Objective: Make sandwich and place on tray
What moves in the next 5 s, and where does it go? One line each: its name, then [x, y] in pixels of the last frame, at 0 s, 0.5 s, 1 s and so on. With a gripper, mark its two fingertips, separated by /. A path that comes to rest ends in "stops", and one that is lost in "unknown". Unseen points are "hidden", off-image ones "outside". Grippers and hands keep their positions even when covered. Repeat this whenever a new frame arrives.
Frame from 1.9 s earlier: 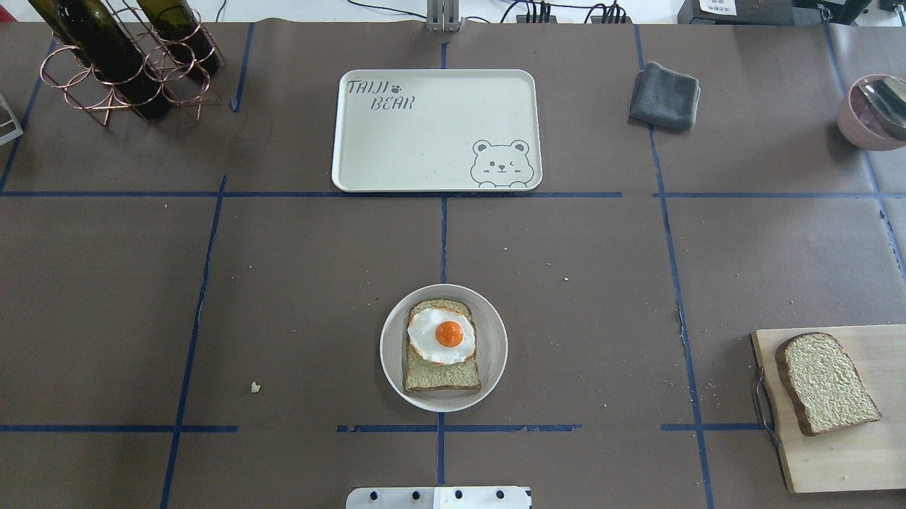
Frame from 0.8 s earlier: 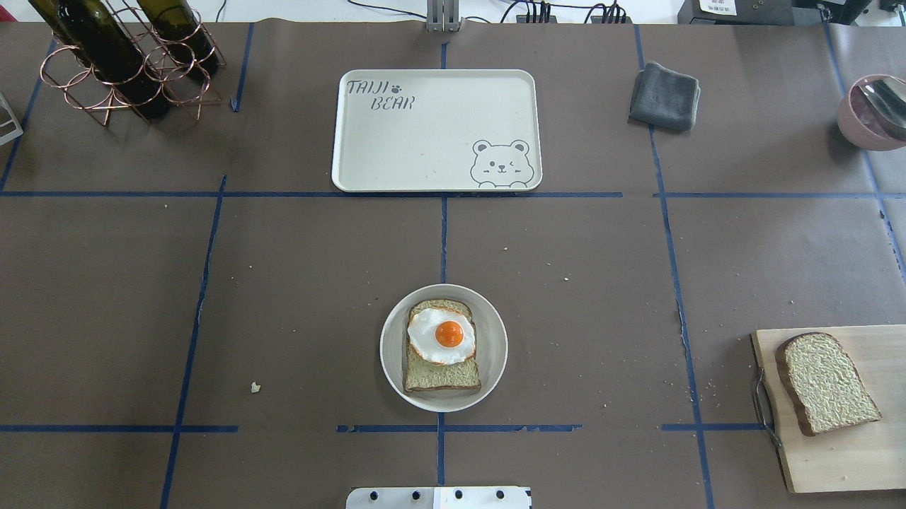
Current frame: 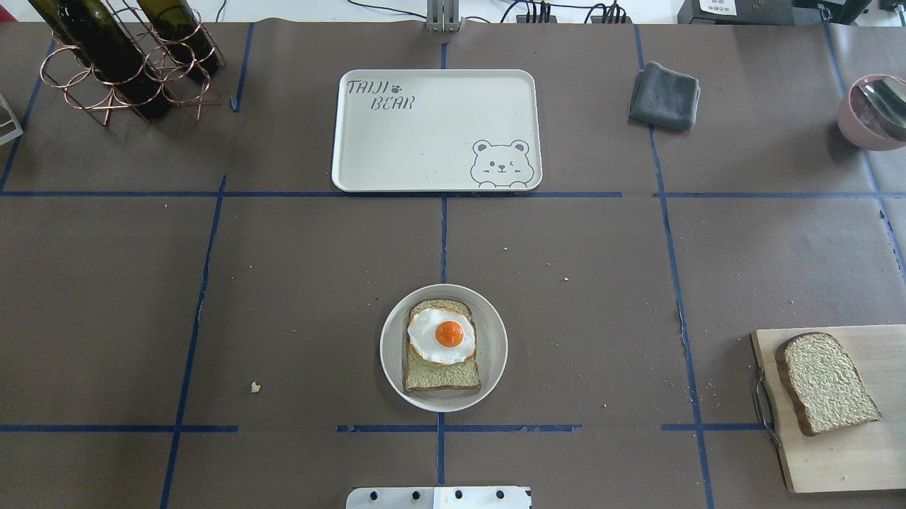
bread slice: [827, 383] [827, 383] [827, 383] [827, 383] [827, 383] [826, 384] [825, 385] [823, 386] [818, 379] [781, 342] [655, 289]
robot's right gripper: outside [877, 288]/outside [858, 338]/[895, 328] [836, 357]/[865, 350] [834, 363]/[854, 358] [834, 366]/[853, 361] [840, 363]/[842, 363] [839, 363]/[841, 363] [851, 361]/[851, 360] [814, 317]/[815, 316] [686, 257]/[687, 257]

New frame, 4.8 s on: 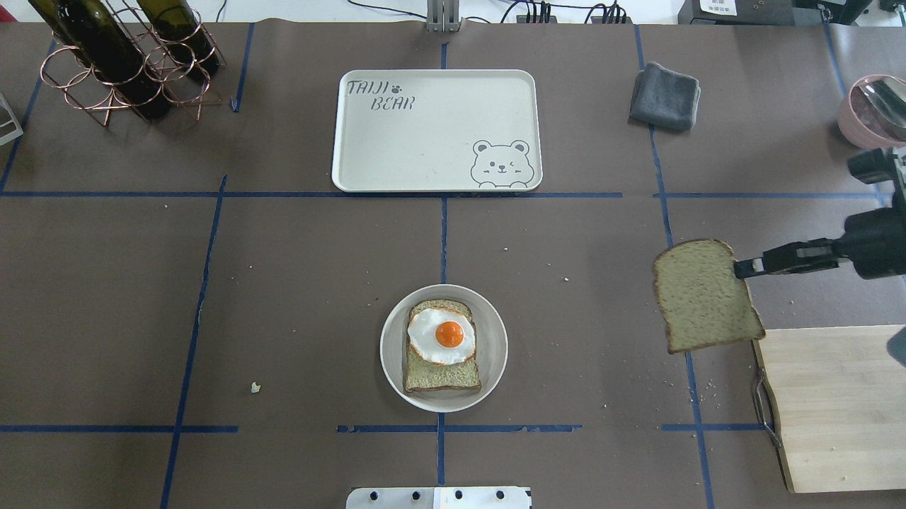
bread slice: [705, 296] [566, 278] [499, 305] [441, 338] [441, 339] stops
robot's right gripper: [739, 274]/[739, 274] [593, 253]/[594, 253] [495, 299]/[497, 299] [466, 321]/[467, 321] [460, 323]/[462, 323] [474, 325]/[476, 325] [468, 319]/[490, 319] [489, 282]/[541, 286] [566, 236]/[621, 231] [701, 203]/[752, 186] [903, 225]/outside

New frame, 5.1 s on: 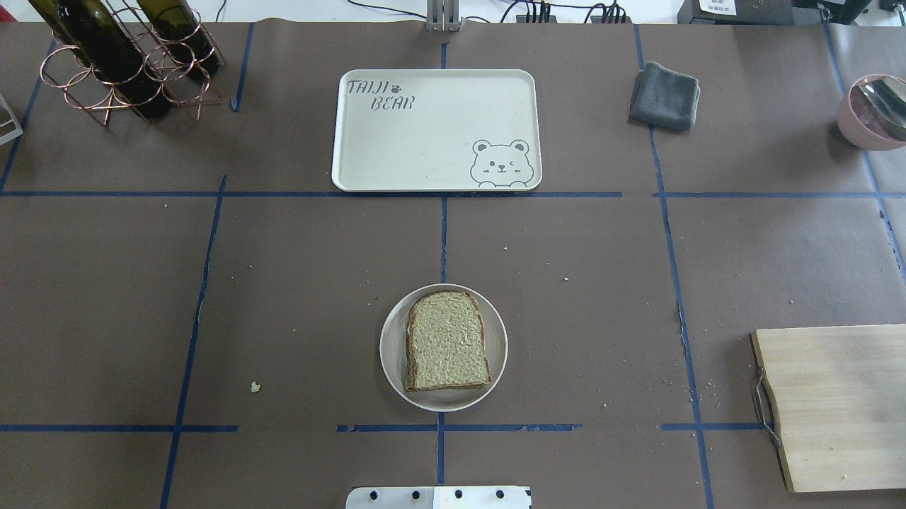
bread slice: [447, 342] [447, 342] [447, 342] [447, 342] [447, 342] [447, 342] [447, 342] [447, 342] [449, 343] [456, 334] [466, 287]
round white plate: [443, 348] [443, 348] [443, 348] [443, 348] [443, 348] [443, 348] [443, 348] [443, 348] [445, 349] [451, 341] [458, 295]
bread slice: [442, 346] [442, 346] [442, 346] [442, 346] [442, 346] [442, 346] [442, 346] [442, 346] [442, 348] [447, 340] [454, 294]
robot's left gripper: outside outside [52, 154]/[95, 175] [149, 160]/[186, 181] [255, 245]/[298, 254] [308, 302]/[351, 295] [352, 338]/[385, 332] [371, 350]/[401, 344] [385, 357]/[397, 356] [396, 356]/[399, 356] [398, 308]/[401, 307]

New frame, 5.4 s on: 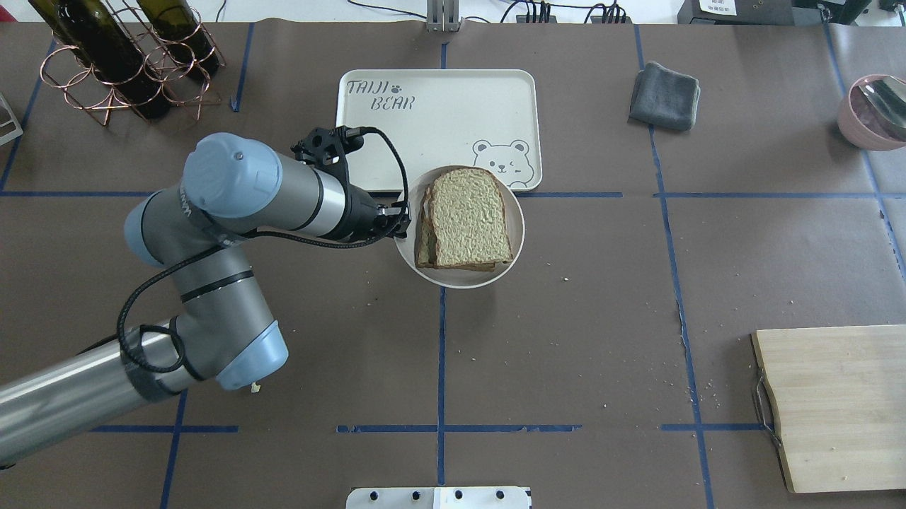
bread slice: [469, 218] [470, 132] [444, 106] stops
round white plate: [460, 226] [458, 139] [435, 110] [440, 113] stops
bread slice: [456, 225] [456, 138] [434, 110] [441, 114] stops
robot's left gripper: [402, 231]/[404, 231] [407, 134]/[410, 133] [385, 110]/[388, 110] [378, 107]/[402, 105] [335, 99]/[382, 98] [244, 113]/[295, 128] [60, 147]/[113, 160] outside outside outside outside

